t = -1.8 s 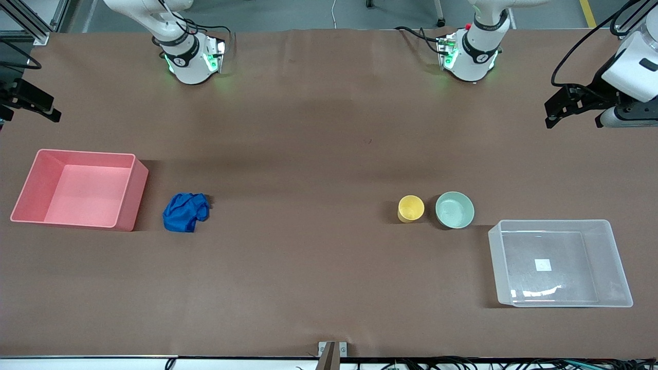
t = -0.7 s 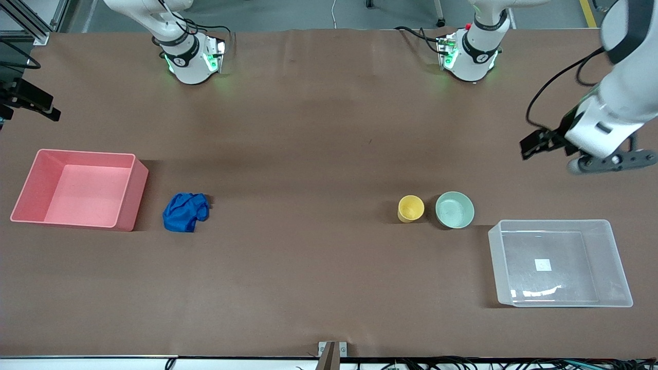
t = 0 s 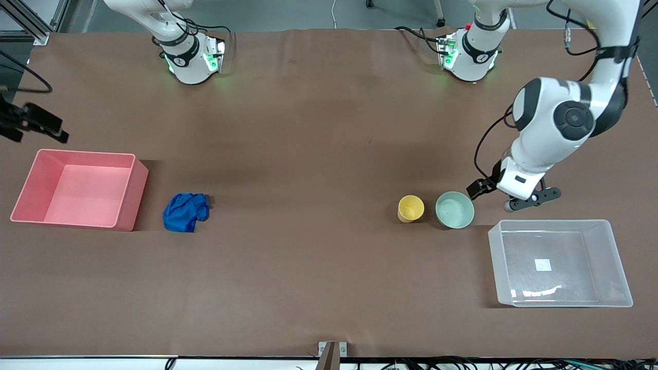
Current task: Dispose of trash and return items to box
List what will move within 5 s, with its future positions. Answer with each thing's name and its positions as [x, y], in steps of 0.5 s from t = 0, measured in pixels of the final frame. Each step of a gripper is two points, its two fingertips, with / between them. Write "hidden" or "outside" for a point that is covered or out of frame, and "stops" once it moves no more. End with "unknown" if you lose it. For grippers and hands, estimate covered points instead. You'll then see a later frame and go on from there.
crumpled blue cloth: [186, 212] [186, 212] [186, 212] [186, 212] [186, 212] [186, 212] [186, 212] [185, 213] [175, 211] [149, 203] [124, 195]
pale green bowl: [454, 210] [454, 210] [453, 210] [463, 215] [495, 226] [532, 240] [536, 246] [526, 247] stops
robot's left gripper: [472, 197]/[500, 189] [464, 206]/[484, 199] [460, 209]/[472, 205] [469, 212]/[469, 212] [511, 219]/[512, 219] [560, 242]/[561, 242] [552, 246]/[553, 246] [544, 248]/[545, 249] [546, 256]/[564, 257] [522, 241]/[555, 240] [462, 228]/[491, 220]
robot's right gripper: [24, 140]/[66, 140] [71, 177]/[107, 178] [107, 194]/[138, 195] [133, 209]/[160, 209] [151, 214]/[172, 214] [160, 216]/[181, 217] [163, 216]/[183, 217] [173, 216]/[184, 216] [161, 213]/[163, 213] [96, 201]/[97, 201] [74, 185]/[76, 185]

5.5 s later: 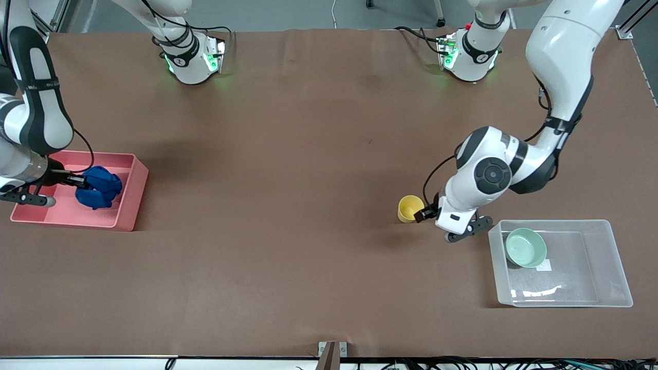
yellow cup: [410, 209] [410, 209] [428, 212] [475, 222] [522, 232] [545, 237] [539, 241] [534, 243] stops
robot's left gripper: [420, 218]/[444, 207] [405, 208]/[423, 199] [413, 207]/[420, 203] [447, 217]/[448, 216] [530, 234]/[531, 234] [566, 236]/[567, 236] [550, 245]/[551, 245] [542, 245]/[551, 246] [560, 242]/[596, 244] [571, 195]/[616, 196] [548, 160]/[593, 161]
robot's right gripper: [85, 186]/[87, 186] [83, 190]/[94, 191] [49, 198]/[78, 201] [19, 189]/[54, 189] [25, 161]/[63, 162] [20, 144]/[62, 146] [1, 121]/[47, 122] stops

